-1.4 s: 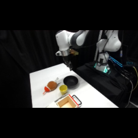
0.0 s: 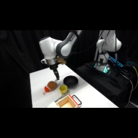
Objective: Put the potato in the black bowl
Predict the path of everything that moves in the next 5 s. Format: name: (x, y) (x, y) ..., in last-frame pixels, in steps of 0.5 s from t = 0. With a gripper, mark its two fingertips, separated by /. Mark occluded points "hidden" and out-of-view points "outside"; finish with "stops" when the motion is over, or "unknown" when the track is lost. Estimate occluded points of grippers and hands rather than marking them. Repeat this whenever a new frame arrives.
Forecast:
brown plush potato with red hat: (51, 86) (51, 86) (50, 86) (50, 85) (49, 82) (50, 76) (55, 72) (63, 73) (71, 74) (75, 76) (75, 77)
black robot gripper: (58, 80)/(57, 77) (54, 85)/(52, 81) (49, 89)/(48, 85) (49, 88)/(48, 85) (48, 85)/(47, 83) (49, 79)/(48, 77) (54, 74)/(52, 72) (63, 75)/(61, 73) (71, 76)/(69, 74) (75, 78)/(73, 75) (76, 78)/(72, 75)

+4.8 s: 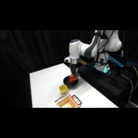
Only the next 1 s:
brown plush potato with red hat: (75, 77) (73, 80) (73, 82)
black robot gripper: (75, 79)/(73, 76) (75, 78)/(71, 74) (73, 76)/(69, 72)

